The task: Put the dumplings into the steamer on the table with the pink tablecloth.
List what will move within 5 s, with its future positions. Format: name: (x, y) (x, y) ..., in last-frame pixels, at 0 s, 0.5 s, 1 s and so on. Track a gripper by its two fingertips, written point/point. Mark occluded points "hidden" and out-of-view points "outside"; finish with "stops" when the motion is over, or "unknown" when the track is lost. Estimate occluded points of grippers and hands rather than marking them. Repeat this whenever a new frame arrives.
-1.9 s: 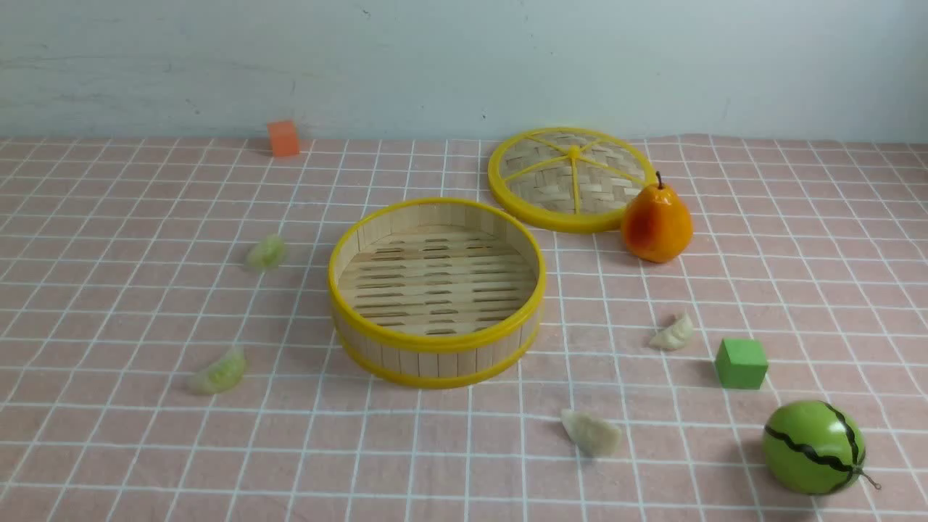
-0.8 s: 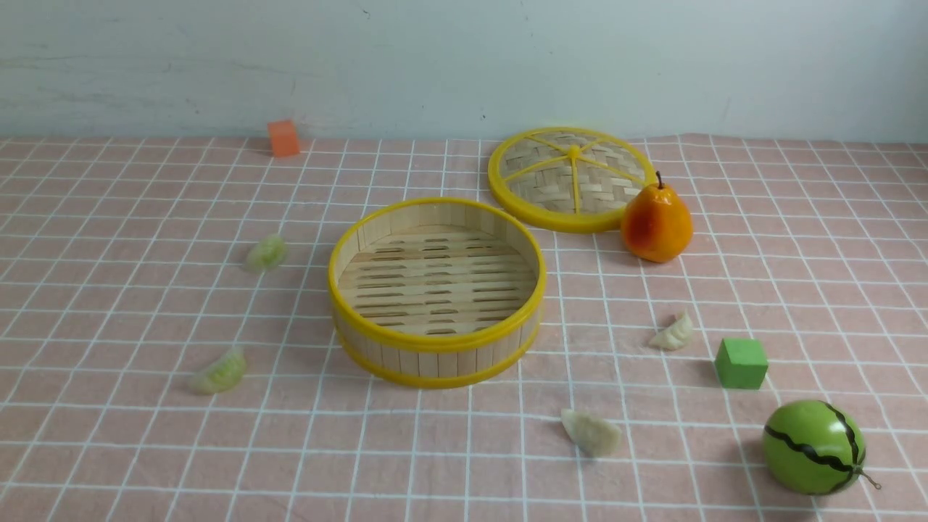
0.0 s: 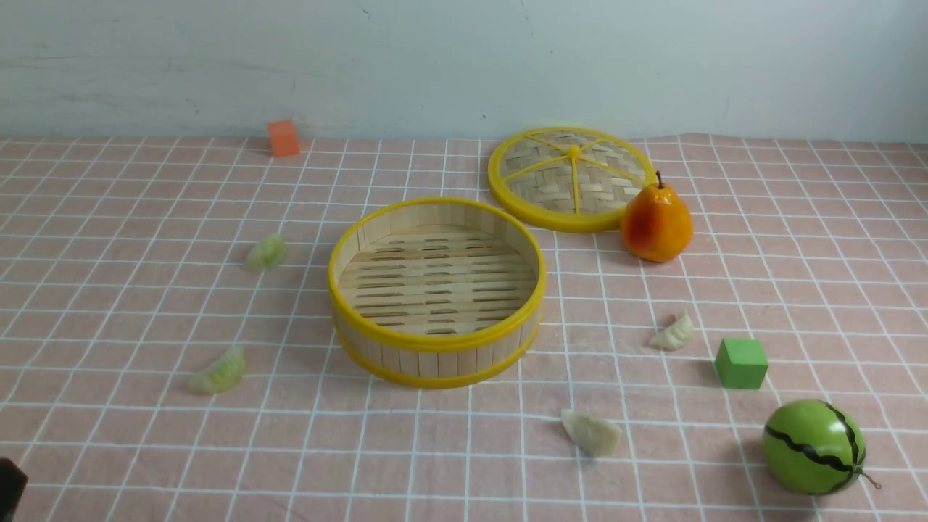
pale green dumpling: (267, 252) (267, 252) (267, 252) (267, 252) (267, 252) (267, 252) (276, 214) (335, 225) (405, 273) stops
pale green dumpling: (219, 373) (219, 373) (219, 373) (219, 373) (219, 373) (219, 373) (219, 373) (219, 373) (219, 373) (219, 373) (234, 355)
robot's left gripper: outside/(5, 485) outside (42, 257)/(42, 257) (249, 267)/(249, 267) (257, 185)/(296, 180) (262, 236)/(301, 236) (265, 244)/(285, 242) (401, 184)/(421, 181) (367, 217)/(413, 219) (217, 332)/(269, 339) (205, 364)/(250, 367)
robot's right gripper: outside outside outside (771, 478)/(773, 478) (745, 492)/(747, 491) (741, 480)/(744, 478) (736, 480)/(740, 478) (735, 473)/(738, 471) (729, 483)/(734, 481) (729, 495)/(735, 492) (727, 493)/(734, 489)

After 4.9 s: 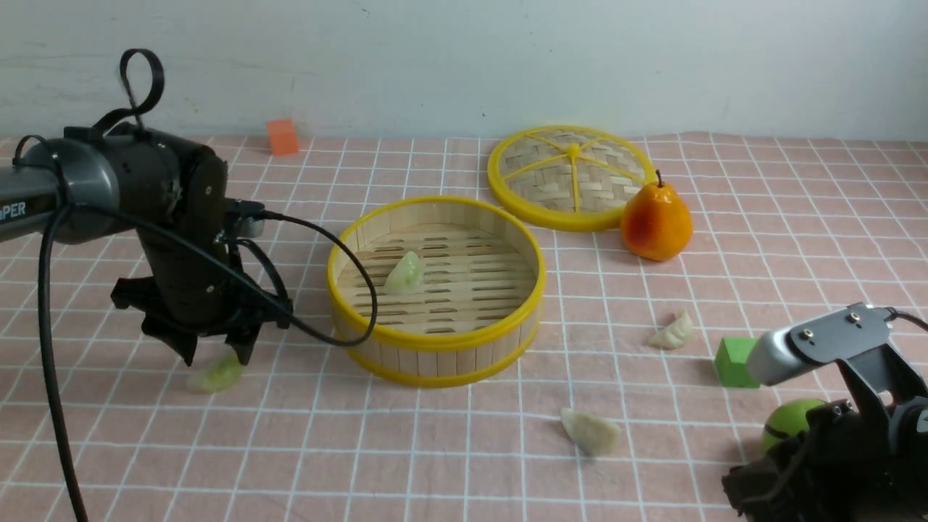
pale green dumpling: (219, 373) (296, 287) (390, 301) (414, 316) stops
white dumpling: (673, 332) (673, 332) (673, 332) (673, 332) (673, 332) (673, 332) (673, 332) (673, 332) (630, 279) (520, 264) (462, 269)
robot's left gripper: (208, 345)/(258, 351) (241, 346)/(264, 347) (416, 304)/(438, 307) (413, 298)/(458, 305) (431, 278)/(454, 280) (408, 252)/(433, 254) (288, 88)/(288, 88) outside outside outside outside
robot's right gripper: (728, 493)/(734, 489) (726, 492)/(734, 488) (725, 483)/(734, 478) (725, 484)/(735, 479) (724, 484)/(735, 478) (722, 483)/(734, 477) (662, 307)/(702, 304) (654, 309)/(692, 316) (626, 327)/(641, 325) (460, 216)/(474, 210) (446, 256)/(493, 232)

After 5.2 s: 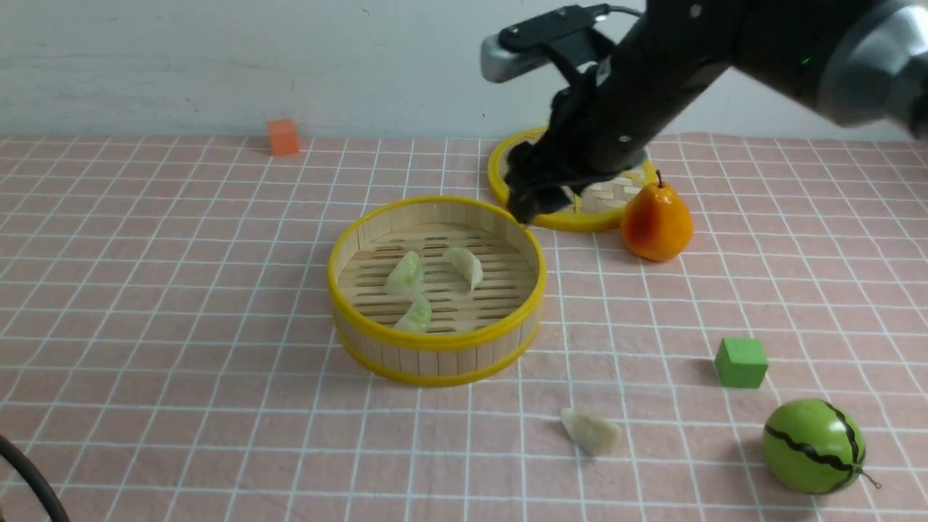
white dumpling: (590, 432) (595, 436) (573, 393) (494, 329) (460, 301) (456, 297) stops
robot's right gripper: (512, 217)/(563, 190) (567, 435)/(602, 413) (561, 366)/(585, 350) (457, 300)/(476, 285) (510, 136)/(560, 109) (830, 113)/(830, 113) (776, 505)/(777, 505) (844, 489)/(846, 488) outside stops

